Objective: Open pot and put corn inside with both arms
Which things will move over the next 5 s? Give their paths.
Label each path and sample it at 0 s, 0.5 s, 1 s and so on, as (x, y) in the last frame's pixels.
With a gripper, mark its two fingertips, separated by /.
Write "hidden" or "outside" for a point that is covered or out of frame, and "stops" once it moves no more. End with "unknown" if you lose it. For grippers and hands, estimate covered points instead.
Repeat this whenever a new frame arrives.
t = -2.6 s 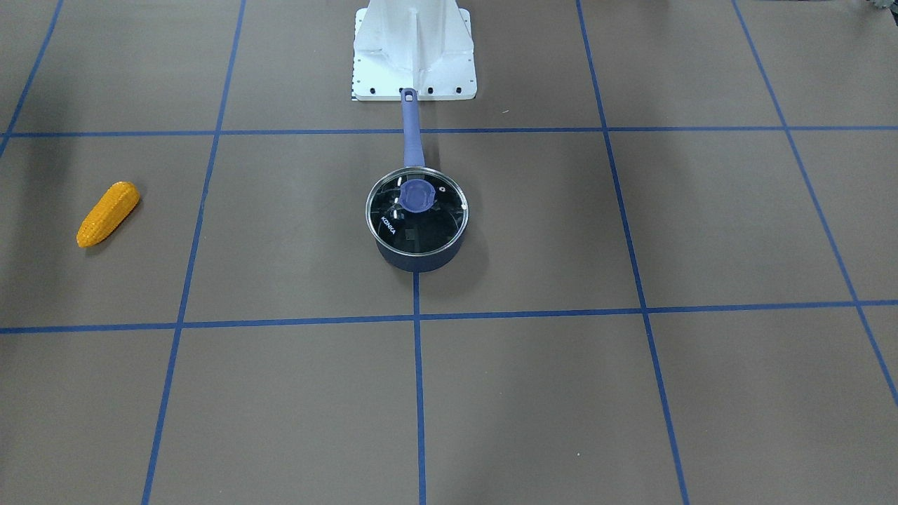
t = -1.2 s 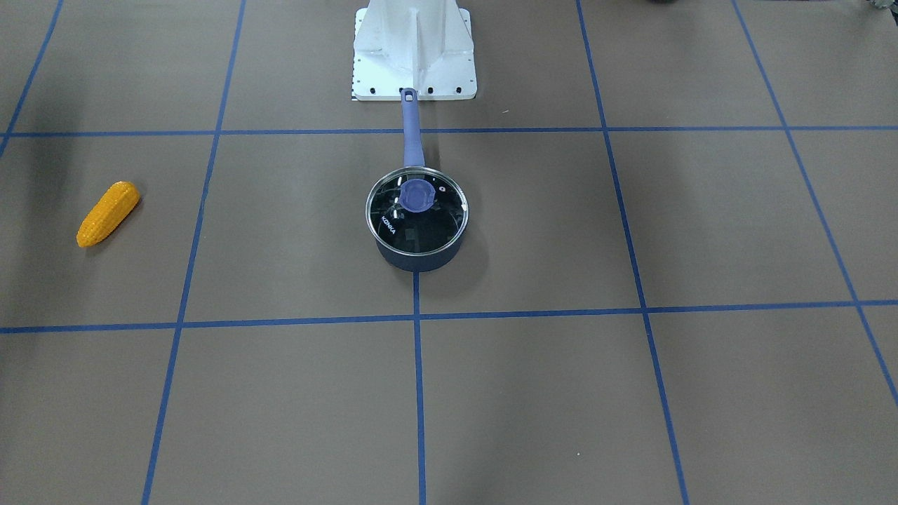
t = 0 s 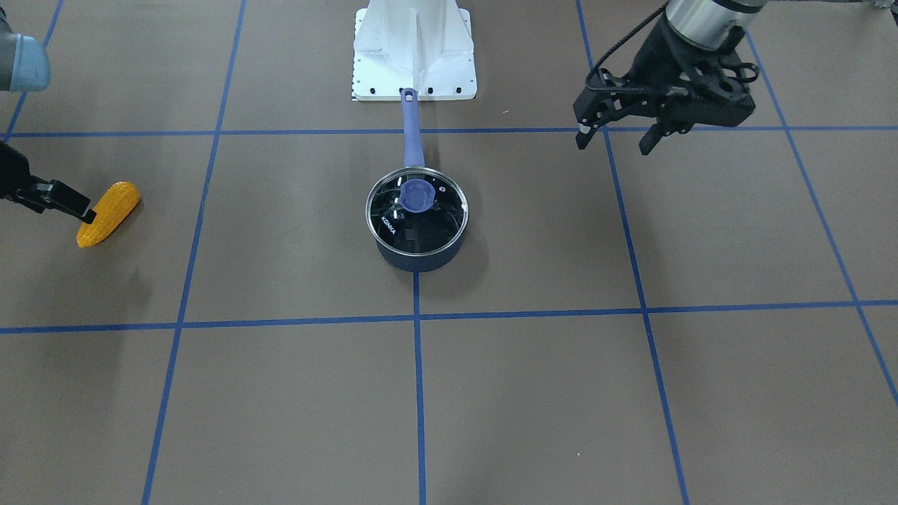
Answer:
robot's left gripper: (638, 151)/(580, 145) (556, 149)/(498, 145) (499, 156)/(439, 154) (461, 176)/(401, 178) (450, 185)/(391, 187) (448, 186)/(391, 188) (447, 188)/(391, 191) (449, 195)/(393, 198) stops
robot's right gripper: (93, 219)/(47, 209) (98, 218)/(51, 208) (110, 222)/(63, 212) (123, 227)/(79, 218) (132, 224)/(88, 216) (128, 221)/(86, 213) (124, 221)/(95, 216) (120, 221)/(104, 218) (117, 220)/(101, 218) (107, 223)/(91, 220) (104, 223)/(88, 220)

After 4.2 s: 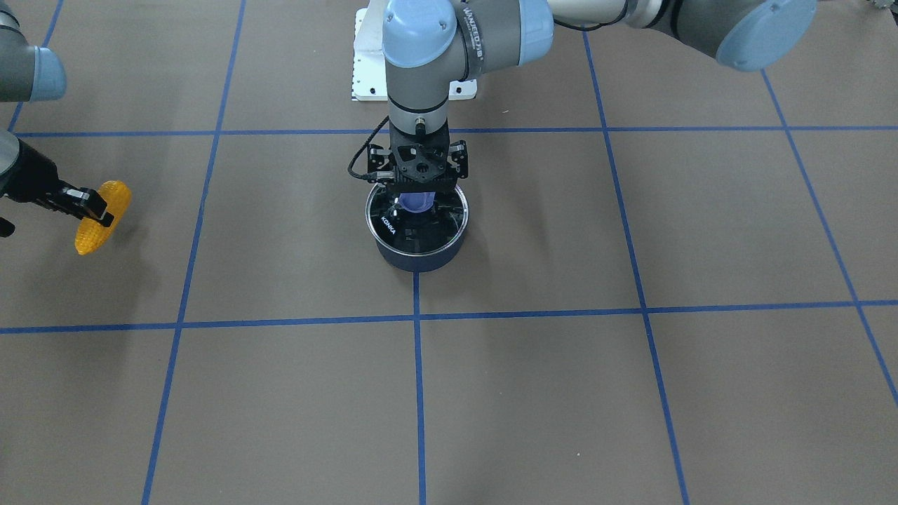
yellow corn cob: (102, 217) (99, 217) (96, 217) (103, 222) (119, 230) (177, 219) (258, 196) (339, 174) (379, 169) (395, 175) (401, 185)
glass lid with blue knob: (417, 210) (417, 210) (417, 210) (427, 208) (445, 204) (497, 214) (569, 234) (640, 254) (676, 250) (692, 232) (699, 226)
robot's left gripper: (444, 192)/(392, 194) (444, 193)/(393, 194) (439, 196)/(398, 196) (435, 196)/(401, 196) (447, 188)/(412, 186) (534, 189)/(499, 183) (626, 215)/(591, 207) (681, 245)/(648, 236) (699, 246)/(668, 236) (716, 225)/(686, 215) (726, 214)/(696, 204)
robot's right gripper: (111, 222)/(95, 220) (106, 223)/(90, 220) (103, 223)/(87, 220) (103, 223)/(87, 220) (117, 230)/(101, 227) (181, 239)/(166, 234) (283, 214)/(267, 208) (359, 178)/(343, 174) (398, 166)/(381, 161) (407, 175)/(390, 171) (407, 200)/(390, 195)

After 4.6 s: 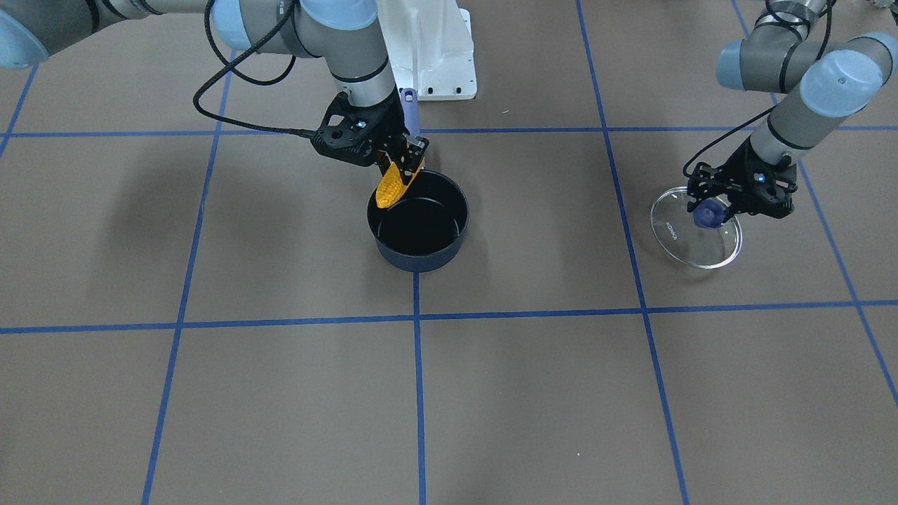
yellow corn cob: (400, 177) (401, 188) (402, 198) (405, 208) (414, 215) (423, 222) (429, 227) stops
robot's left gripper: (720, 220)/(690, 210) (727, 213)/(697, 203) (730, 214)/(700, 204) (730, 215)/(700, 205) (730, 215)/(701, 206) (733, 217)/(703, 209) (736, 219)/(703, 210) (747, 218)/(700, 204) (834, 220)/(782, 202) outside/(880, 192) outside
robot's right gripper: (407, 182)/(389, 177) (409, 206)/(392, 200) (411, 211)/(394, 205) (411, 210)/(394, 205) (416, 209)/(390, 202) (429, 206)/(381, 197) (429, 207)/(381, 198) (415, 221)/(366, 213) (286, 267)/(227, 264) (116, 286)/(47, 291) outside

